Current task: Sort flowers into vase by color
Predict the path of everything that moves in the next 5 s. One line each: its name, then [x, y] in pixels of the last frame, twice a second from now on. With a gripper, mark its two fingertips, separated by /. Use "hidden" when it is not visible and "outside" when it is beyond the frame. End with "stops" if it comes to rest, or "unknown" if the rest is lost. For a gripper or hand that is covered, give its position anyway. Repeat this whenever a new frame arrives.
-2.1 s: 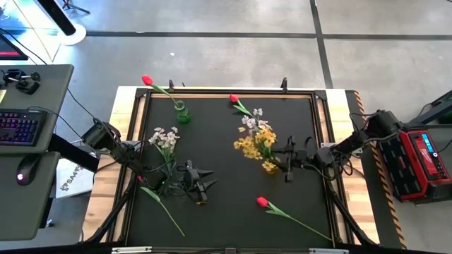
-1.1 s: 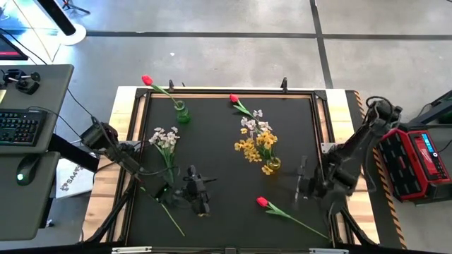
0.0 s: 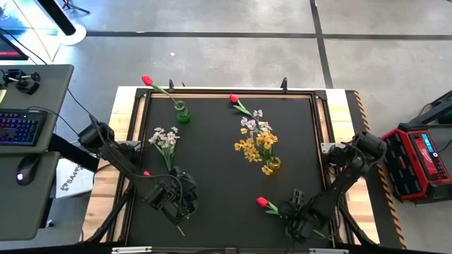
red tulip: [287, 216] [287, 216] [266, 205] [246, 206] [230, 206] [229, 208] [225, 201] [208, 168] [191, 135] [162, 101] [162, 90]
left gripper: [192, 186]/[194, 188] [191, 186]/[192, 188] [200, 181]/[201, 183] [217, 190]/[215, 200] [231, 197]/[228, 214] [232, 200]/[231, 214] [229, 199]/[229, 202] [210, 168]/[211, 170] [191, 137]/[193, 139] [164, 104]/[167, 106] [162, 88]/[164, 90]
right gripper: [287, 211]/[283, 220] [287, 214]/[285, 217] [261, 202]/[260, 205] [245, 204]/[244, 207] [232, 206]/[232, 209] [231, 208]/[231, 211] [233, 205]/[233, 213] [243, 201]/[241, 213] [253, 198]/[249, 213] [260, 190]/[253, 205] [255, 182]/[249, 193]

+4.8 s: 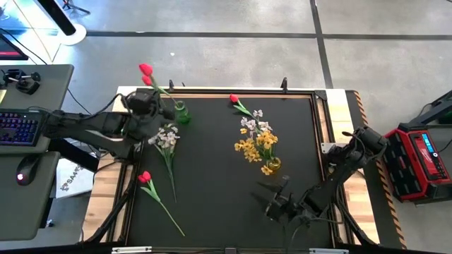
red tulip: [160, 92] [167, 86] [171, 81] [170, 85] [174, 95] [172, 98] [169, 101] stops
left gripper: [159, 92]/[162, 93] [166, 83]/[168, 84] [169, 77]/[172, 78] [169, 80]/[172, 82] [169, 82]/[173, 85] [165, 76]/[173, 80] [162, 70]/[172, 75] [177, 125]/[182, 134] [193, 181]/[192, 193] [188, 195]/[182, 206] [177, 198]/[168, 208]
right gripper: [256, 182]/[250, 193] [253, 181]/[249, 192] [251, 181]/[248, 191] [251, 181]/[248, 191] [251, 181]/[248, 191] [251, 182]/[248, 192] [251, 183]/[247, 193] [248, 183]/[245, 194] [245, 183]/[243, 195] [242, 184]/[240, 196] [238, 186]/[238, 197]

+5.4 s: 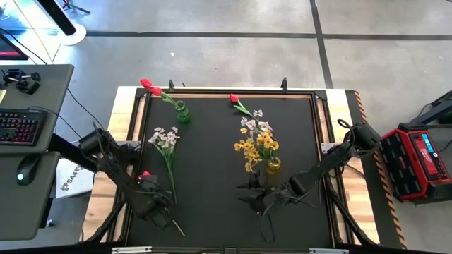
red tulip: [158, 200] [157, 198] [158, 195] [180, 178] [178, 128] [184, 116] [194, 115] [199, 98] [185, 78] [173, 76] [174, 80]
left gripper: [168, 200]/[156, 210] [163, 204]/[160, 206] [160, 199]/[157, 200] [181, 169]/[182, 172] [176, 119]/[178, 121] [181, 110]/[184, 111] [192, 111]/[194, 112] [198, 92]/[201, 94] [184, 67]/[187, 69] [170, 64]/[173, 65] [169, 68]/[173, 69]
right gripper: [236, 187]/[237, 198] [236, 187]/[237, 198] [241, 182]/[240, 194] [259, 189]/[258, 201] [271, 187]/[268, 199] [270, 183]/[266, 196] [266, 181]/[262, 193] [261, 183]/[257, 195] [258, 187]/[254, 200] stops

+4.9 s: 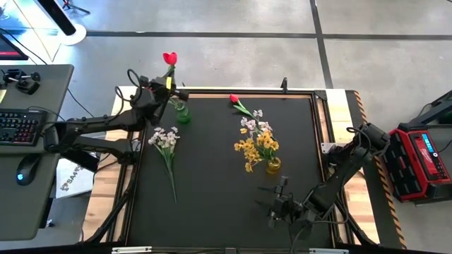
red tulip: [174, 80] [179, 85] [185, 92] stops
red tulip: [250, 114] [250, 114] [250, 114] [250, 114] [250, 114] [250, 114] [250, 114] [250, 114] [251, 107] [265, 103] [274, 123]
left gripper: [171, 68]/[174, 69] [169, 68]/[175, 72] [167, 69]/[177, 76] [189, 119]/[198, 132] [206, 159]/[215, 176] [206, 159]/[215, 176] [205, 159]/[214, 176] [208, 152]/[217, 168] [208, 157]/[216, 172] [211, 162]/[218, 177] [220, 164]/[222, 179]
right gripper: [258, 188]/[254, 200] [257, 188]/[254, 200] [256, 188]/[253, 199] [265, 161]/[263, 173] [272, 128]/[274, 141] [270, 99]/[278, 111] [266, 113]/[270, 124] [263, 118]/[258, 128] [260, 113]/[258, 115] [269, 107]/[268, 109] [277, 124]/[276, 127]

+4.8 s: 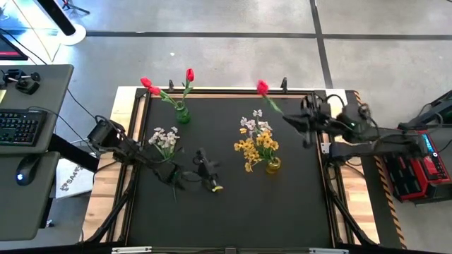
red tulip: [281, 113] [262, 138] [243, 163] [226, 182] [218, 177] [209, 173] [189, 152] [162, 100] [168, 95] [169, 91] [170, 87]
left gripper: [217, 163]/[220, 177] [224, 167]/[226, 182] [231, 170]/[231, 187] [235, 173]/[233, 190] [223, 171]/[223, 183] [212, 170]/[213, 176] [188, 153]/[191, 155] [162, 99]/[165, 101] [167, 94]/[169, 95] [167, 90]/[170, 92] [168, 87]/[171, 88]
right gripper: [283, 115]/[282, 118] [267, 138]/[267, 141] [251, 161]/[251, 164] [240, 179]/[240, 183] [244, 177]/[247, 186] [249, 174]/[254, 189] [261, 178]/[266, 195] [256, 187]/[256, 189] [254, 186]/[254, 188] [253, 184]/[252, 192] [252, 182]/[250, 196]

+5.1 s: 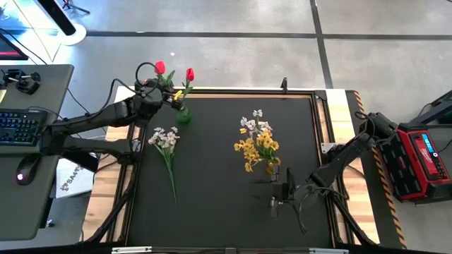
red tulip: [170, 87] [169, 85] [170, 86] [176, 92] [181, 97] stops
white flower bunch: [167, 154] [167, 154] [167, 154] [167, 154] [167, 154] [166, 154] [166, 153] [165, 153] [179, 156] [202, 162] [221, 166]
left gripper: [168, 86]/[171, 87] [168, 84]/[171, 85] [169, 85]/[172, 87] [168, 87]/[174, 92] [167, 89]/[177, 97] [167, 107]/[176, 114] [168, 136]/[172, 140] [169, 164]/[168, 166] [179, 176]/[177, 177] [195, 177]/[195, 179] [208, 178]/[209, 180]
right gripper: [251, 182]/[250, 197] [251, 182]/[250, 197] [251, 182]/[250, 197] [251, 182]/[250, 197] [251, 182]/[250, 197] [251, 183]/[250, 198] [251, 184]/[251, 199] [251, 186]/[251, 201] [253, 191]/[255, 205] [257, 198]/[261, 212] [259, 204]/[266, 217]

